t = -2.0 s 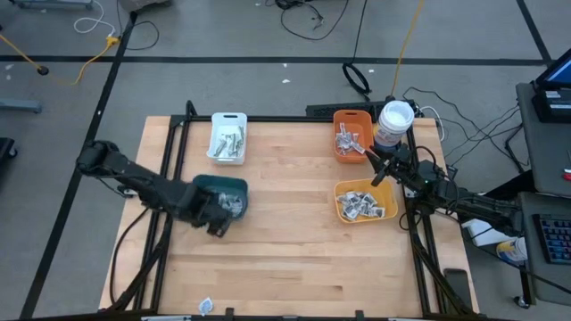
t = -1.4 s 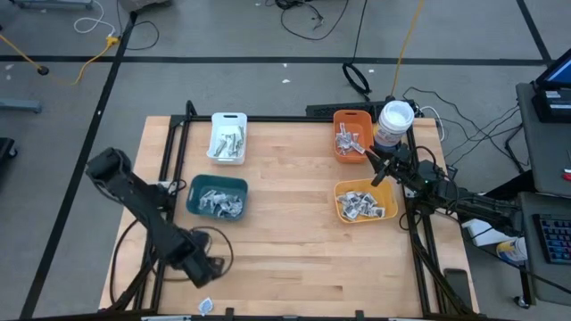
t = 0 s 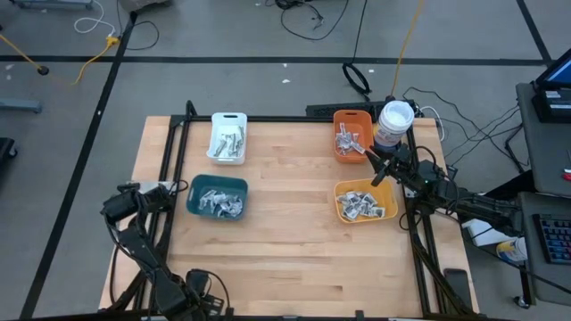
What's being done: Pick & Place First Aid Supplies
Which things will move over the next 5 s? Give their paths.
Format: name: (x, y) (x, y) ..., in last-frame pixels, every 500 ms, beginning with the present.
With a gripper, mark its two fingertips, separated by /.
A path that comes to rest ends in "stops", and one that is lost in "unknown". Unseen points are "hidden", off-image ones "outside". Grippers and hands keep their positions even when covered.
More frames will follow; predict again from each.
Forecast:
small white and blue packet: hidden hidden hidden hidden hidden (214, 246) (221, 222) (227, 207) hidden (227, 204) (227, 204)
robot's left gripper: (191, 300)/(205, 304) (196, 303)/(209, 308) (202, 307)/(203, 308) (206, 298)/(206, 298) (206, 274)/(206, 274) (217, 214)/(217, 214) (221, 193)/(221, 193) (223, 198)/(223, 199) (223, 191)/(229, 207) (235, 169)/(242, 183) (228, 148)/(235, 161)

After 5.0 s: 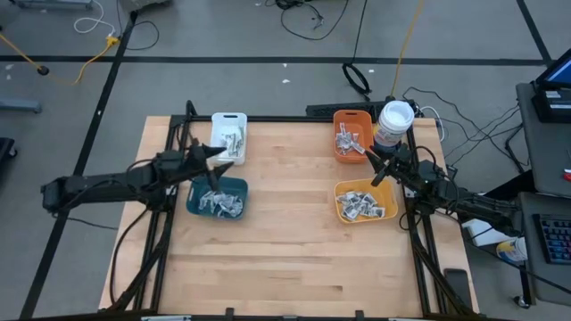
robot's left gripper: (228, 148)/(235, 161) (216, 143)/(225, 154) (213, 144)/(221, 156) stops

